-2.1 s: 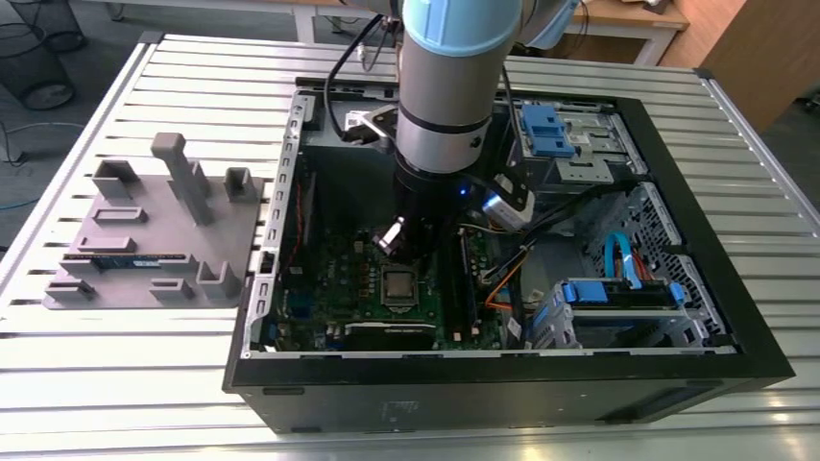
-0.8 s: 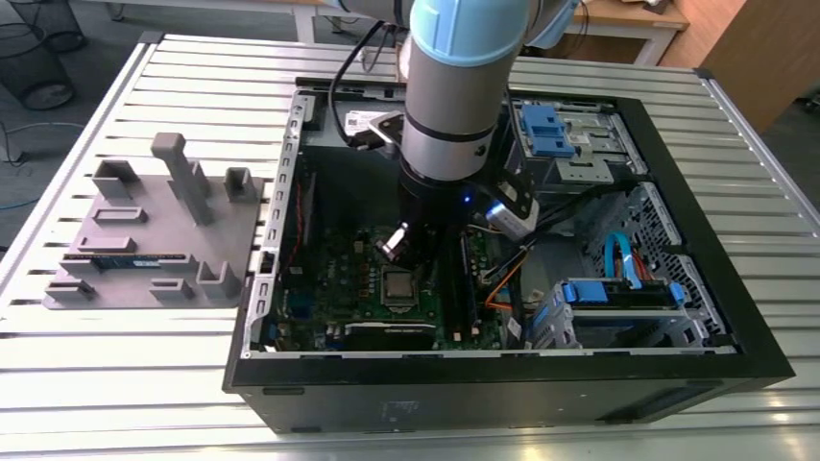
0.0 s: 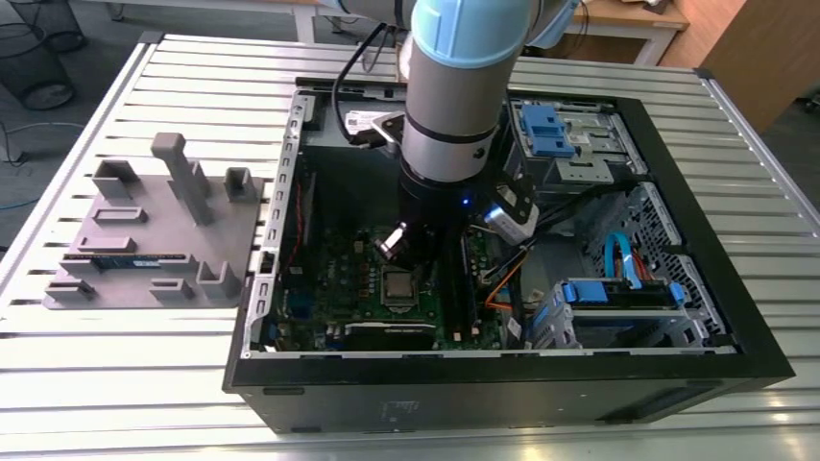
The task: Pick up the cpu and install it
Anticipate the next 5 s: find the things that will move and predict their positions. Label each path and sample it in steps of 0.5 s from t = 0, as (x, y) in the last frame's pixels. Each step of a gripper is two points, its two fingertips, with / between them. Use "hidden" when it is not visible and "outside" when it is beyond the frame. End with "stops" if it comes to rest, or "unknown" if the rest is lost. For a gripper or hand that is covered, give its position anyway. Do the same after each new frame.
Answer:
gripper: (427, 280)/(426, 280) (427, 282)/(427, 282) (428, 283)/(428, 283) (428, 284)/(427, 284) (428, 287)/(427, 287) (428, 290)/(427, 290) (428, 292)/(427, 293) stops

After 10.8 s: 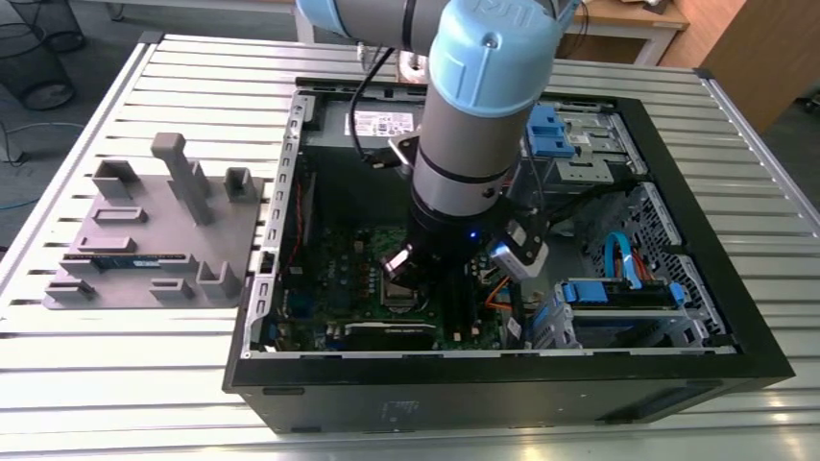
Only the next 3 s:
gripper: (433, 295)/(433, 295) (435, 288)/(434, 289) (436, 284)/(435, 285) (435, 285)/(434, 285) (428, 284)/(427, 284) (421, 284)/(420, 284) (414, 284)/(413, 284)

